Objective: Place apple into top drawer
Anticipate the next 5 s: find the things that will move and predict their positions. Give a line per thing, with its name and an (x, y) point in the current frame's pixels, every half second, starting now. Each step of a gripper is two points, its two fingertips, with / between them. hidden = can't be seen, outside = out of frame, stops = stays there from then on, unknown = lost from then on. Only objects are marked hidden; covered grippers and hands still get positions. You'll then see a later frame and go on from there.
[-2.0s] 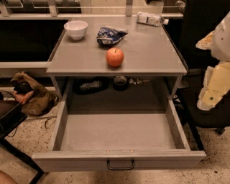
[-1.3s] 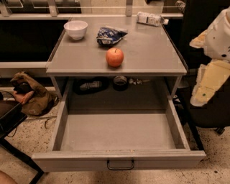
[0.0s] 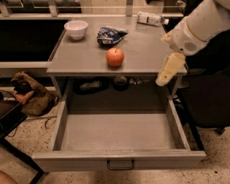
white robot gripper with yellow fingers: (160, 83)/(162, 39) (143, 71)/(146, 31) (137, 66)/(139, 28) (134, 66)/(137, 32) (130, 66)/(134, 34) (125, 66)/(126, 35) (119, 66)/(119, 35) (119, 67)/(118, 37) (116, 68)/(115, 38) (113, 70)/(111, 41) (111, 70)/(109, 44)

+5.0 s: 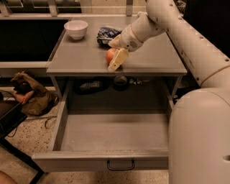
red apple: (115, 57) (114, 58) (114, 57) (116, 58) (123, 70) (129, 82) (128, 86) (124, 99) (123, 106) (121, 113) (119, 120)
white robot gripper with yellow fingers: (111, 70)/(109, 44) (108, 65)/(107, 49) (108, 64)/(107, 49) (111, 65)/(108, 49) (117, 78)/(115, 60) (123, 92)/(121, 72) (122, 97)/(120, 77) (119, 110)/(115, 90) (118, 116)/(113, 97) (115, 123)/(113, 104) (113, 129)/(113, 110)

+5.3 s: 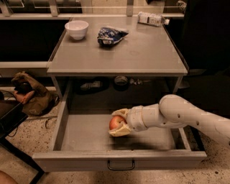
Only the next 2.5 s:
red apple: (118, 125) (117, 128) (116, 130) (116, 130) (115, 131) (114, 131)
white robot gripper with yellow fingers: (111, 133)/(112, 114) (109, 136)/(112, 117) (109, 137)/(111, 119) (109, 139)/(112, 118) (109, 143)/(115, 114) (110, 147)/(117, 110)

